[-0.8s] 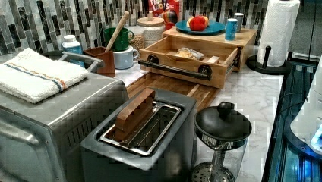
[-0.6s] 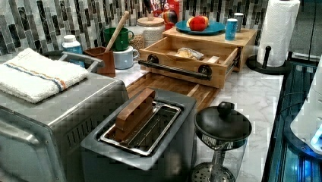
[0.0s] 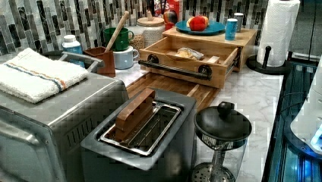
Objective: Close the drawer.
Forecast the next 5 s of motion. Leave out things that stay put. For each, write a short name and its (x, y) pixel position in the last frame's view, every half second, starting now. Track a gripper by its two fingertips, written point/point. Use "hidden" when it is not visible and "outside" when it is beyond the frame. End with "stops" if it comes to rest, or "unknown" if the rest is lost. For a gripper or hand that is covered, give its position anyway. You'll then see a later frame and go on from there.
wooden drawer with black handle: (189, 60) (189, 60) (189, 60) (189, 60) (189, 60) (189, 60) (190, 59) (192, 57) (197, 53) (204, 48) (207, 45)
black robot gripper: (142, 17)/(163, 15) (152, 26)/(171, 22) (155, 41)/(163, 39) (154, 54)/(156, 53) (157, 70)/(159, 68) (170, 83)/(172, 82) (174, 81)/(175, 80) (177, 79)/(178, 77) (182, 74)/(183, 72) (190, 66)/(191, 64) (195, 61)/(196, 60)

